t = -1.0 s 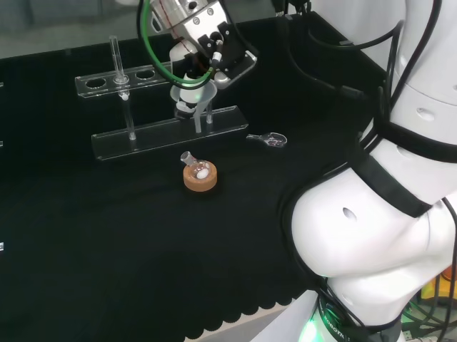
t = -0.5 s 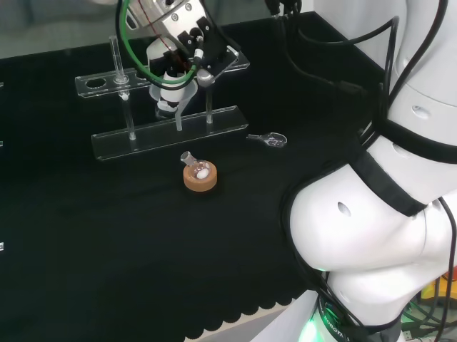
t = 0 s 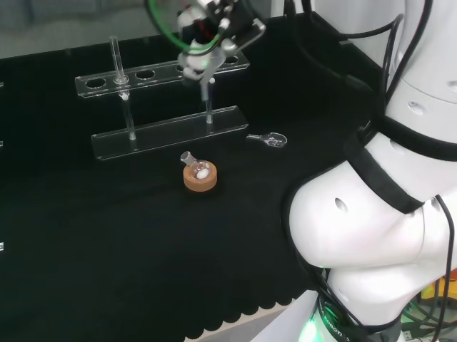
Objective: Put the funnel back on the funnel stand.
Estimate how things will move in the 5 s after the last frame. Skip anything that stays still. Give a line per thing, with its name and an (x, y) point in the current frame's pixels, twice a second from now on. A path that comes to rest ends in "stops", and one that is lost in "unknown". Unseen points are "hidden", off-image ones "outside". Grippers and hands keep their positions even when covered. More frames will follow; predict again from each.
translucent plastic funnel: (203, 69) (247, 36) (256, 28) (251, 26) (246, 26) (241, 25) (235, 25) (231, 32) (230, 42) (230, 47) (229, 52)
robot's hand: (196, 70) (243, 37) (248, 29) (242, 27) (236, 25) (233, 25) (228, 26) (222, 34) (222, 44) (222, 46) (220, 38)

